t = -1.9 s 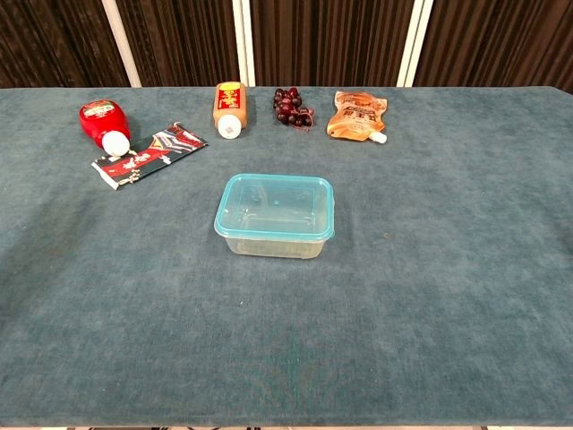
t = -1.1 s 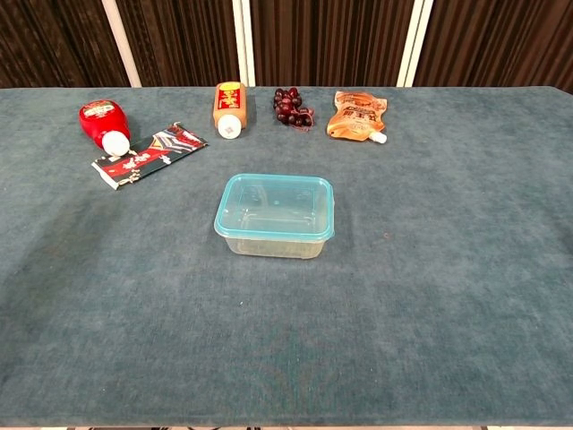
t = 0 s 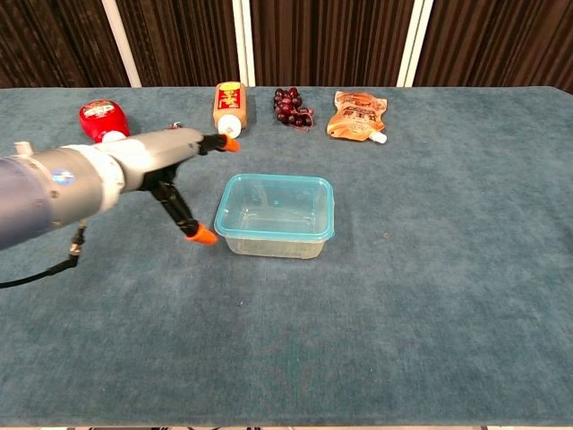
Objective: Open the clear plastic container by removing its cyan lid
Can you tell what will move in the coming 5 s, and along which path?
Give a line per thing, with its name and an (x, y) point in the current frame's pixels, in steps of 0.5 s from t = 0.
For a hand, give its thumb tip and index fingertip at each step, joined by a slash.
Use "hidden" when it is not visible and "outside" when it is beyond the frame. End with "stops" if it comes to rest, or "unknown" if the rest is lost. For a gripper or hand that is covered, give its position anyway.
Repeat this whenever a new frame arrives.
clear plastic container: (275, 218) (283, 215) (289, 213) (308, 205) (325, 213) (342, 225) (350, 231) (357, 238) (362, 243) stops
cyan plastic lid: (275, 207) (283, 205) (289, 202) (309, 195) (326, 203) (343, 215) (351, 222) (357, 228) (363, 232) stops
left robot hand: (216, 241)/(239, 148) (265, 245)/(282, 159) (281, 246)/(295, 163) (292, 239)/(327, 155) (301, 247)/(351, 164) (316, 259)/(369, 174) (323, 265)/(379, 182) (329, 270)/(386, 188) (334, 273)/(392, 193) stops
right robot hand: outside outside outside outside outside (501, 287)/(488, 169) (447, 288)/(442, 172) (423, 281)/(426, 166) (414, 286)/(420, 171) (406, 286)/(417, 173) (404, 280)/(422, 168)

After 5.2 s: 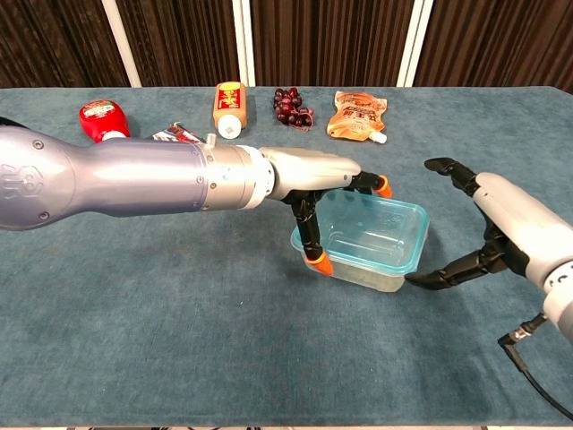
clear plastic container: (362, 241) (360, 240) (358, 240) (360, 240) (367, 250) (371, 249) (371, 247) (369, 248) (365, 254) (363, 261) (363, 261)
cyan plastic lid: (363, 229) (360, 229) (359, 228) (360, 224) (366, 224) (376, 216) (378, 208) (377, 203) (375, 182) (391, 171) (454, 147)
left robot hand: (331, 274)/(389, 197) (330, 274)/(388, 198) (329, 273)/(387, 199) (332, 274)/(388, 199) (338, 283)/(397, 207) (341, 277)/(403, 193) (337, 265)/(398, 185) (320, 254)/(382, 176) (295, 248)/(362, 168) (295, 228)/(360, 143) (288, 188)/(346, 101)
right robot hand: (406, 277)/(425, 164) (403, 273)/(427, 163) (397, 268)/(429, 167) (396, 257)/(435, 161) (396, 240)/(441, 149) (405, 236)/(441, 147) (402, 229)/(431, 150) (396, 220)/(412, 168) (409, 188)/(415, 168) (424, 175)/(421, 169) (466, 135)/(466, 130)

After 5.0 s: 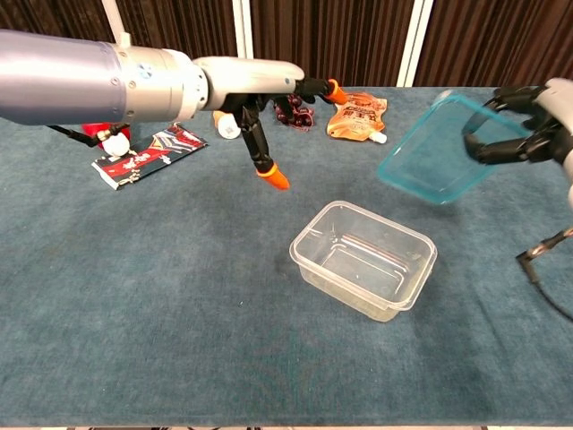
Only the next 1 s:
cyan plastic lid: (454, 147) (516, 147) (511, 166)
left robot hand: (288, 188)/(346, 101) (243, 155)/(297, 63) (158, 142)/(212, 38)
right robot hand: (466, 135)/(466, 130) (535, 132)/(533, 126) outside

